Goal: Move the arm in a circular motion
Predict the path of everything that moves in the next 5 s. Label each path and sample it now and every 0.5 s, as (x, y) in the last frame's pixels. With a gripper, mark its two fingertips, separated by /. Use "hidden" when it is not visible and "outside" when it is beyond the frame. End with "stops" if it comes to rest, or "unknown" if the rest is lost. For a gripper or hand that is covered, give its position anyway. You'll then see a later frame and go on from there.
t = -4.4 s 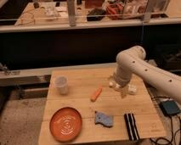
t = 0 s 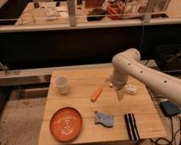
robot's right gripper: (119, 101)/(106, 85) (118, 110)/(105, 92) (109, 116)/(95, 98) (94, 116)/(78, 100) (87, 104)/(72, 92) (88, 88)/(75, 76) (103, 83)/(92, 71) (117, 85)/(107, 72) (121, 98)/(109, 83) (120, 112)/(105, 95) (104, 119)/(86, 104)

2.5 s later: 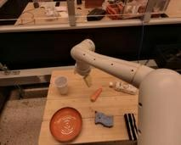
robot's right gripper: (88, 88)/(75, 76) (103, 83)/(92, 71) (117, 85)/(107, 72) (121, 98)/(109, 83) (120, 112)/(105, 95) (104, 119)/(86, 104) (91, 120)/(71, 109) (86, 110)/(68, 100) (87, 99)/(70, 89) (93, 83)/(78, 73) (107, 79)/(95, 68)

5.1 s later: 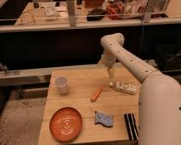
robot's right gripper: (111, 80)/(99, 69) (127, 90)/(115, 76) (129, 104)/(115, 88) (119, 116)/(103, 100) (103, 117)/(85, 104) (93, 106)/(75, 96) (89, 93)/(73, 84) (96, 86)/(82, 76) (113, 86)/(100, 74) (122, 97)/(110, 83) (123, 111)/(108, 96)

